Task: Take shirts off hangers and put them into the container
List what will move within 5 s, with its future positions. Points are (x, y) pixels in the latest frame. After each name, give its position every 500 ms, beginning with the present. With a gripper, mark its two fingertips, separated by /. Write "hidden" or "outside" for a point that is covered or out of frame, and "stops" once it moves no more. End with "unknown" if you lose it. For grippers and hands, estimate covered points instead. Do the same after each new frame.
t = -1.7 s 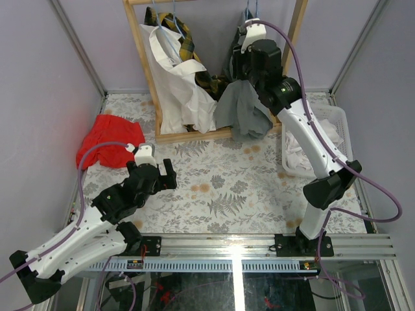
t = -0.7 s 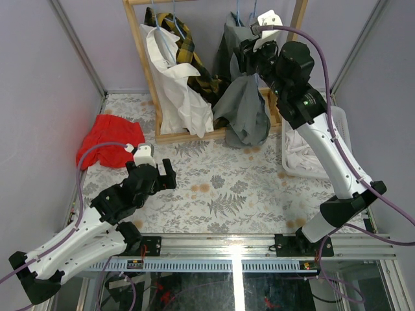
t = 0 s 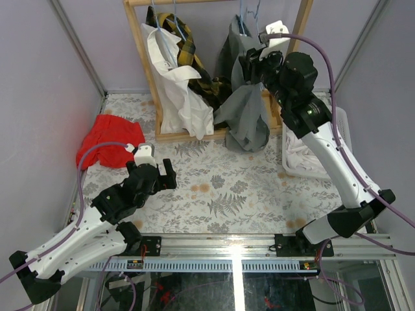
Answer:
grey shirt: (243, 88) (242, 90) (242, 90) (244, 85) (249, 79) (258, 81) (272, 83) (227, 188) (228, 188) (226, 188) (224, 190)
blue wire hanger: (244, 41) (243, 43) (242, 42) (244, 34) (254, 31) (267, 37) (298, 31) (206, 154) (202, 158) (198, 168) (196, 172)
robot's left gripper: (150, 174)/(174, 172) (150, 174)/(174, 173) (150, 174)/(174, 173) (150, 174)/(174, 172) (150, 174)/(174, 172) (150, 173)/(174, 172) (150, 173)/(174, 172) (142, 171)/(166, 167) (154, 167)/(175, 166) (184, 156)/(201, 158) (190, 155)/(200, 156)
robot's right gripper: (239, 58)/(250, 53) (234, 76)/(252, 73) (247, 70)/(247, 70) (249, 60)/(249, 60) (256, 56)/(256, 56) (278, 72)/(278, 72) (312, 93)/(312, 93) (243, 171)/(243, 171) (235, 175)/(235, 175) (231, 188)/(231, 188) (232, 192)/(232, 192)

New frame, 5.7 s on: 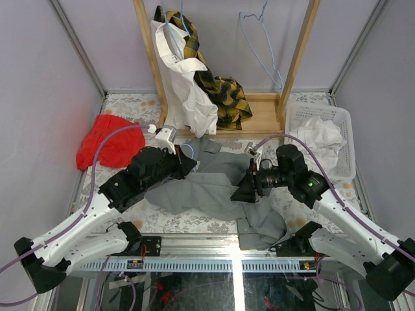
grey shirt: (220, 192) (218, 192) (216, 192) (211, 192) stops
blue wire hanger: (193, 178) (189, 178) (182, 176) (177, 173) (174, 172) (181, 179) (186, 184) (187, 184) (191, 182) (195, 177) (200, 174)
robot's left gripper: (195, 161)/(196, 161) (190, 163)/(190, 163) (174, 160)/(175, 160) (160, 157)/(160, 157) (156, 156)/(156, 156) (171, 162)/(171, 162) (176, 163)/(176, 164) (177, 164)/(177, 164) (171, 161)/(183, 164) (167, 166)/(186, 169) (181, 174)/(184, 174)
robot's right gripper: (231, 198)/(234, 190) (225, 187)/(225, 186) (230, 179)/(230, 179) (235, 185)/(235, 185) (230, 190)/(235, 185) (232, 185)/(239, 173) (224, 190)/(228, 179) (223, 199)/(226, 190) (226, 195)/(226, 195) (231, 191)/(231, 191) (231, 190)/(231, 190)

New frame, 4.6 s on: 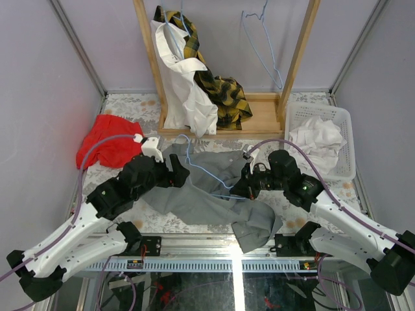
blue wire hanger: (196, 175) (201, 173) (212, 163) (241, 131) (261, 96) (252, 60) (245, 38) (246, 35) (247, 39) (248, 43) (247, 44)
robot's left gripper: (170, 169)/(189, 171) (173, 172)/(174, 172) (153, 167)/(153, 167) (157, 170)/(170, 169) (154, 170)/(177, 169) (153, 170)/(176, 168) (149, 170)/(172, 166) (151, 171)/(174, 168) (161, 178)/(183, 177) (177, 194)/(185, 193) (190, 160)/(190, 160)
robot's right gripper: (230, 191)/(230, 191) (234, 190)/(234, 190) (259, 192)/(259, 192) (281, 176)/(281, 176) (288, 150)/(288, 150) (266, 107)/(266, 107) (256, 77)/(256, 77) (248, 81)/(249, 81) (239, 107)/(258, 101) (241, 139)/(255, 127) (238, 178)/(246, 162)

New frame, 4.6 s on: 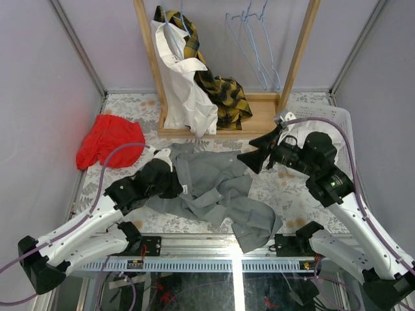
grey shirt: (211, 192) (215, 196) (219, 200) (218, 200) (217, 201) (216, 201) (214, 192) (210, 172) (213, 173) (225, 201) (224, 201)
robot's left gripper: (181, 188)/(182, 188) (200, 153)/(200, 153) (194, 169)/(194, 169) (172, 177)/(173, 177) (175, 180)/(175, 180) (171, 179)/(173, 179) (157, 173)/(176, 173) (140, 166)/(163, 161) (147, 166)/(169, 161) stops
robot's right gripper: (238, 155)/(249, 142) (239, 180)/(247, 163) (241, 185)/(248, 165) (220, 203)/(223, 185) (204, 207)/(210, 187) (196, 204)/(204, 187) (202, 179)/(202, 179) (214, 125)/(214, 125) (216, 145)/(216, 145) (215, 196)/(235, 186) (199, 204)/(218, 192)

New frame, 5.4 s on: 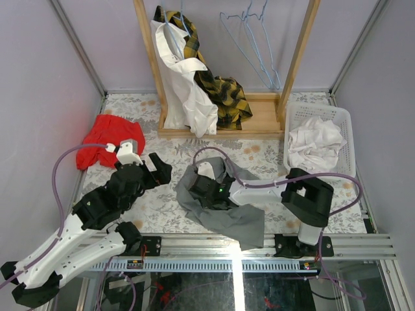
grey shirt: (223, 201) (239, 192) (255, 183) (250, 199) (250, 200) (250, 198) (269, 177) (300, 161) (333, 125) (348, 101) (327, 131)
robot's left gripper: (148, 171)/(171, 166) (156, 178)/(179, 175) (158, 178)/(181, 174) (160, 178)/(183, 175) (160, 177)/(182, 175) (159, 178)/(182, 175) (159, 179)/(182, 177) (159, 179)/(182, 177) (155, 177)/(178, 177) (148, 172)/(172, 170) (148, 173)/(172, 171)
robot's right gripper: (208, 199)/(209, 199) (236, 177)/(236, 177) (260, 167)/(263, 167) (217, 193)/(237, 190) (212, 198)/(233, 192) (219, 189)/(221, 189) (255, 161)/(257, 162) (299, 150)/(302, 151) (328, 111)/(331, 112) (352, 70)/(356, 71) (326, 115)/(328, 116)

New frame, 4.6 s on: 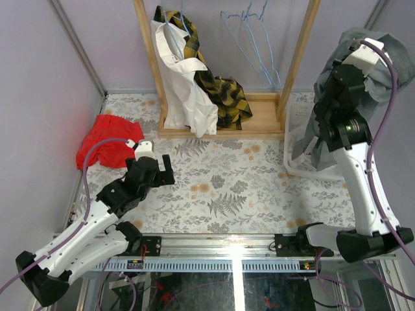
grey shirt: (350, 96) (318, 145) (317, 144) (316, 142) (317, 142) stops
robot's right gripper: (349, 72)/(352, 73) (309, 143)/(311, 144) (303, 128)/(317, 134) (314, 140)/(324, 146) (305, 134)/(323, 142) (316, 129)/(337, 139) (283, 124)/(297, 112) (267, 131)/(275, 123) (226, 148)/(241, 140) (216, 108)/(237, 100) (200, 81)/(221, 75)

